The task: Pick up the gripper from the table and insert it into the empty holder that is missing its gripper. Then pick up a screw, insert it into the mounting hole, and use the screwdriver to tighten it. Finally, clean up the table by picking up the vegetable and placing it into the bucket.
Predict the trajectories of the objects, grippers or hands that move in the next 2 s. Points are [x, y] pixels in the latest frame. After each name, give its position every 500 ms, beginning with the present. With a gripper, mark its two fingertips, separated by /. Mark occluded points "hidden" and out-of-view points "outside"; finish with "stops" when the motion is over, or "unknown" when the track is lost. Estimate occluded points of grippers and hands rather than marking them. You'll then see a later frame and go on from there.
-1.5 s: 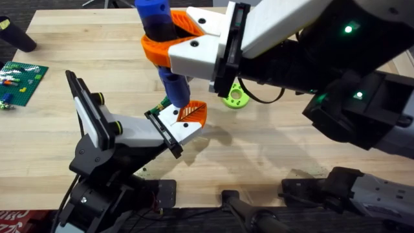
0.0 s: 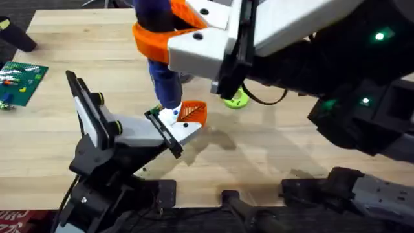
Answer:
blue electric screwdriver: [161, 47] [162, 48] [162, 48] [159, 47] [158, 37]
right gripper: [135, 32]/[142, 14] [137, 33]/[144, 16] [138, 34]/[145, 17] [136, 35]/[143, 19] [133, 15]/[141, 5]

